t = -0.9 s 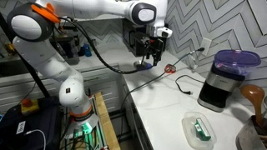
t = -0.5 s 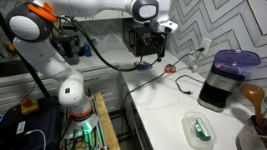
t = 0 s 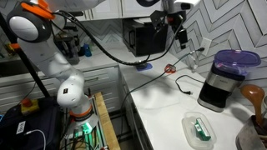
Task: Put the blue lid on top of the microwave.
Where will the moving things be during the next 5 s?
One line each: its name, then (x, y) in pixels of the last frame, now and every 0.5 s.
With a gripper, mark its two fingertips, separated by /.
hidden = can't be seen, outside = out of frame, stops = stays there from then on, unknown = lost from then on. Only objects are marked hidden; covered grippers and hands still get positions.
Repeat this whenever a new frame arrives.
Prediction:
purple-blue plastic lid: (238, 58) (238, 58) (238, 58) (238, 58) (238, 58) (238, 58) (238, 58) (239, 57) (235, 51) (224, 38) (199, 45)
gripper: (184, 48)/(179, 40) (218, 47)/(212, 40) (219, 53)/(215, 47) (220, 56)/(217, 47) (229, 59)/(228, 53) (230, 63)/(229, 59) (231, 65)/(231, 60) (231, 64)/(231, 63) (238, 58)/(238, 57) (225, 43)/(224, 42) (201, 51)/(200, 50)

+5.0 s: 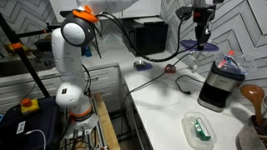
purple-blue plastic lid: (199, 45) (175, 49) (164, 40) (154, 31) (149, 21) (147, 18) (148, 17) (149, 18) (149, 19) (148, 20) (147, 22)
gripper: (201, 51)/(200, 50) (177, 53)/(176, 53) (165, 56)/(165, 55) (158, 36)/(158, 36) (154, 23)/(153, 22) (152, 21)/(151, 20) (153, 19)/(153, 18) (153, 21)/(153, 21) (148, 24)/(148, 24) (147, 25)/(147, 24) (148, 22)/(147, 18)

